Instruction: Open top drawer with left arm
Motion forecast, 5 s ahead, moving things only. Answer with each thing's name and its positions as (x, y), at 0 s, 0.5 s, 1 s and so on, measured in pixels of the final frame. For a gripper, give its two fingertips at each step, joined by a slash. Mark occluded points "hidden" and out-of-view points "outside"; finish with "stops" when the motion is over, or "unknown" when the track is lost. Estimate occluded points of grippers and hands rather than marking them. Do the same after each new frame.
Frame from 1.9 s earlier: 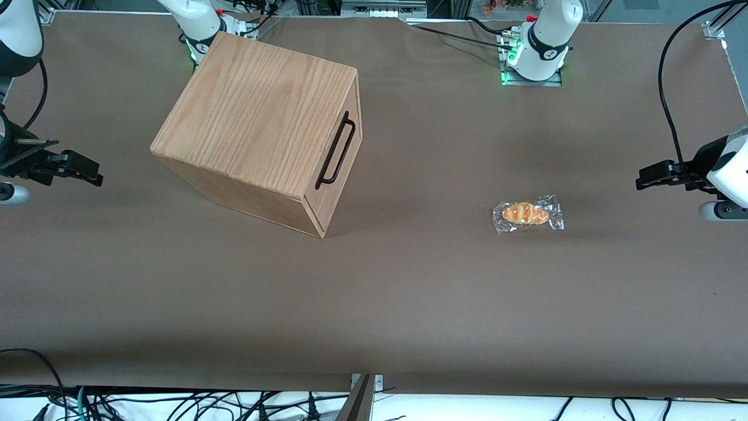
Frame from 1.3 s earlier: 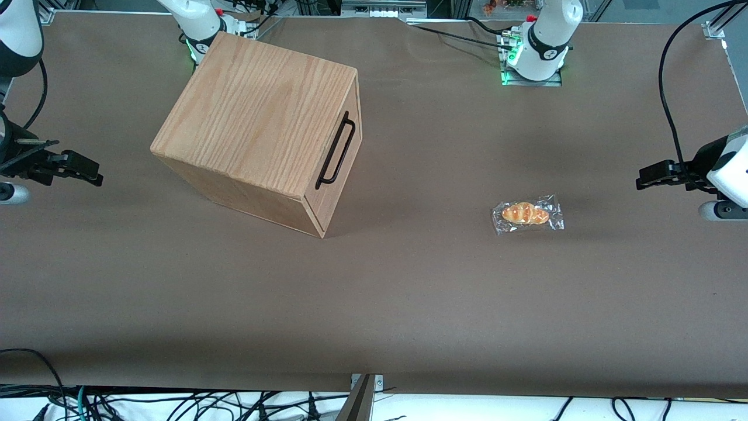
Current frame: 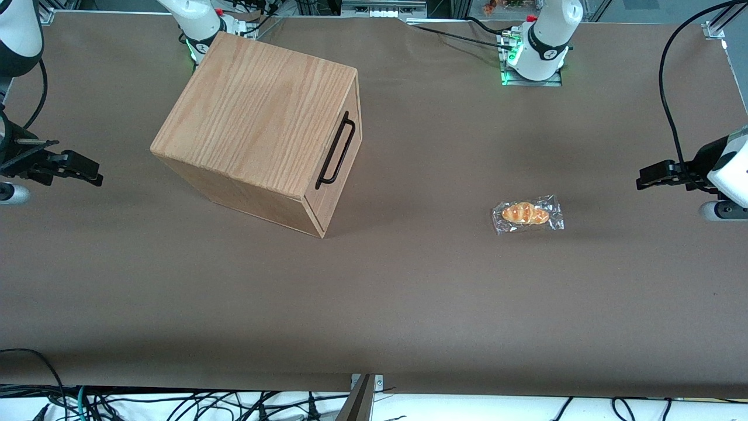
gripper: (641, 185)/(687, 185) (641, 185)/(687, 185) (621, 183)/(667, 186) (592, 178)/(637, 182) (539, 166)/(583, 169) (499, 154)/(544, 154) (453, 141)/(496, 138) (419, 137)/(461, 135) (391, 137)/(432, 135) (370, 145)/(410, 144) (359, 151)/(398, 149)

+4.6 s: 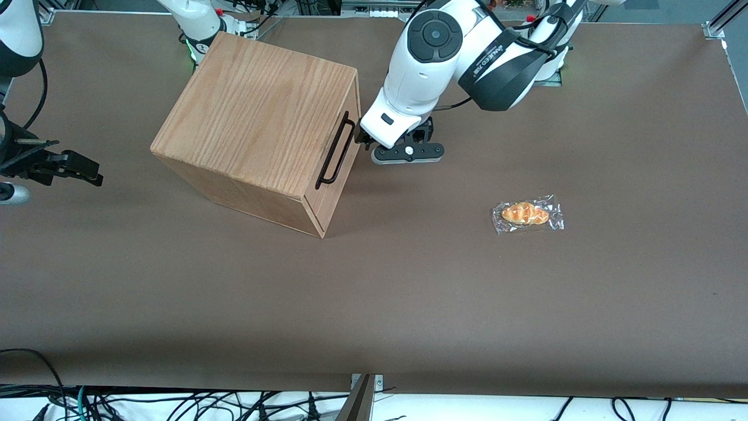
gripper: (368, 146)/(407, 145) (358, 152)/(396, 151) (348, 157)/(385, 156) (343, 155)/(380, 155) (341, 153)/(377, 154) (341, 155)/(377, 156) (340, 156)/(375, 157) (340, 157)/(375, 157) (340, 157)/(376, 158) (341, 157)/(377, 160) (347, 160)/(383, 163)

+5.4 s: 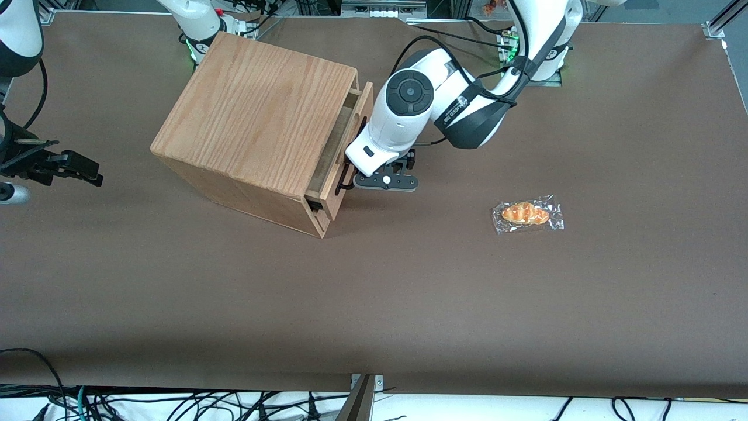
wooden top drawer with black handle: (298, 143) (307, 145) (318, 149) (325, 150) (329, 151) stops
gripper: (358, 166)/(394, 169) (366, 169)/(402, 172) (376, 174)/(413, 177) (386, 176)/(423, 180) (388, 176)/(424, 181) (390, 177)/(426, 182) (391, 178)/(428, 183) (400, 178)/(438, 182) (424, 189)/(464, 190) (474, 195)/(516, 191) (538, 203)/(581, 195)

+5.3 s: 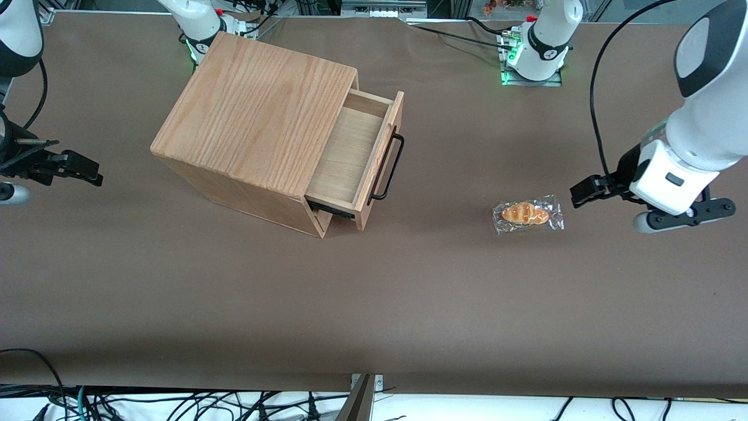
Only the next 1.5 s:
gripper: (575, 203)/(620, 194) (611, 205)/(657, 200) (640, 192)/(690, 189) (639, 181)/(690, 180)

